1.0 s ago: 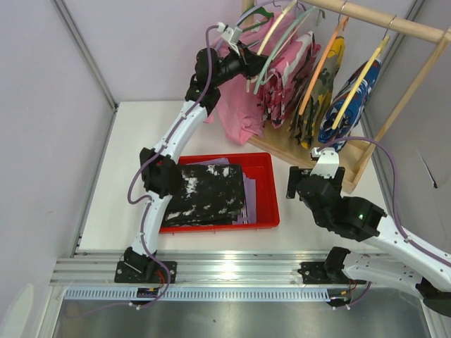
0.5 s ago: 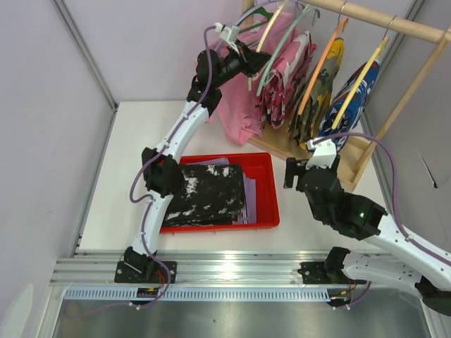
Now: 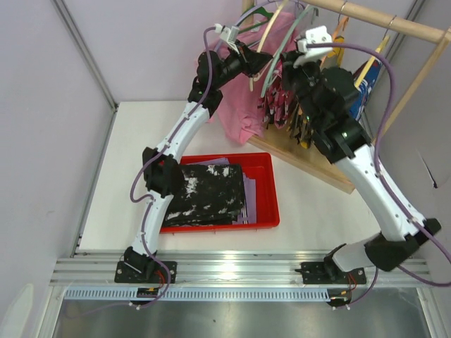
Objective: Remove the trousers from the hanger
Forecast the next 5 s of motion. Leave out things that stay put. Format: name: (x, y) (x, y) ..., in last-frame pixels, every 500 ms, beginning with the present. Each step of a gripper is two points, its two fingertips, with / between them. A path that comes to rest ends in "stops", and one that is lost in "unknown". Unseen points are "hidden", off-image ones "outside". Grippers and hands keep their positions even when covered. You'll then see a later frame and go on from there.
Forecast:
cream hanger: (270, 39) (269, 41) (268, 41) (268, 41) (272, 39) (275, 42) (276, 46) (276, 45) (278, 42) (275, 40) (271, 38)
yellow-green camouflage trousers: (316, 95) (316, 95) (318, 94) (320, 90) (322, 85) (317, 89) (314, 94) stops
yellow hanger: (361, 80) (361, 80) (362, 79) (364, 78) (366, 77) (370, 80) stops
robot's left gripper: (271, 56)/(272, 57) (272, 57)/(273, 58) (271, 57)/(272, 57) (271, 56)/(272, 57) (265, 53)/(275, 57) (262, 53)/(269, 55) (256, 58)/(268, 63) (255, 60)/(268, 66) (263, 59)/(270, 62) (259, 53)/(262, 54) (251, 49)/(255, 50)
robot's right gripper: (282, 54)/(284, 53) (257, 31)/(257, 31) (264, 13)/(264, 13) (273, 2)/(273, 2) outside (284, 3)/(284, 3) (278, 9)/(279, 8) (267, 23)/(280, 16) (315, 76)/(338, 74) (328, 95)/(351, 97) (328, 99)/(351, 101)

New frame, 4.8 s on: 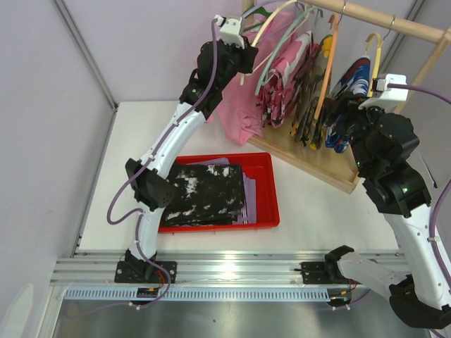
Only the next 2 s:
cream hanger: (272, 38) (269, 37) (266, 37) (264, 37) (263, 37)
robot's left gripper: (254, 49)/(256, 50) (245, 55)/(261, 60) (208, 49)/(235, 60) (181, 152)/(205, 157) (174, 189)/(196, 187)
robot's right gripper: (328, 98)/(351, 100) (325, 104)/(351, 107) (330, 123)/(361, 127) (304, 169)/(327, 173) (292, 184)/(313, 191)

